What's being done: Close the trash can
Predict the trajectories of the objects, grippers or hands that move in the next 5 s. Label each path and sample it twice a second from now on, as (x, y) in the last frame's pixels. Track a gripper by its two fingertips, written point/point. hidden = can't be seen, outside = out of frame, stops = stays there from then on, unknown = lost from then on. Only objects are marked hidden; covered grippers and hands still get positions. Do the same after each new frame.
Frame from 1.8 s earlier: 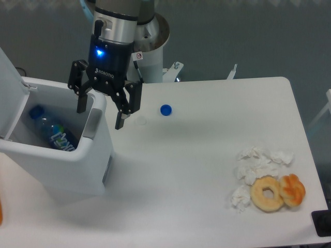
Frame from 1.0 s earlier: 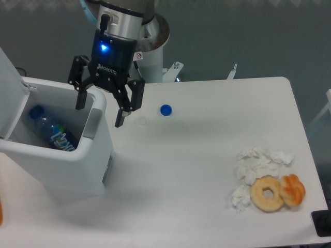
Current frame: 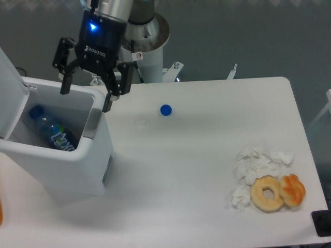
white trash can lid: (8, 93) (8, 93) (8, 93) (8, 93) (8, 93) (8, 93) (8, 93) (9, 92) (9, 89) (16, 93) (26, 101)
gripper: (104, 110)/(66, 94) (62, 95)/(24, 73) (28, 55)/outside outside outside outside outside outside outside outside (9, 104)/outside

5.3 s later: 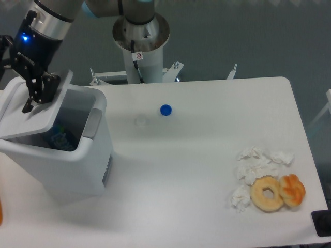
white trash can lid: (33, 107) (38, 110) (42, 112) (43, 114) (44, 114) stops
gripper: (26, 112)/outside (44, 117)/(12, 93) (52, 119)/(19, 96) (59, 121)/(26, 98) (61, 122)/(28, 99) (64, 122)/(31, 100) (67, 123)/(34, 102) (67, 124)/(34, 102) (67, 124)/(34, 102) (70, 125)/(37, 104) (70, 126)/(37, 105)

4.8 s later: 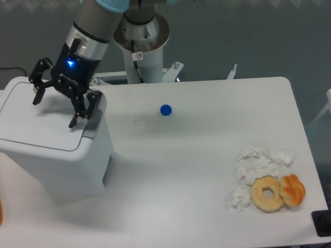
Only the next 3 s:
gripper: (70, 126)/(37, 105) (70, 126)/(37, 105) (70, 126)/(37, 105) (71, 125)/(37, 104) (113, 125)/(76, 108) (182, 122)/(144, 113) (242, 112)/(207, 105)

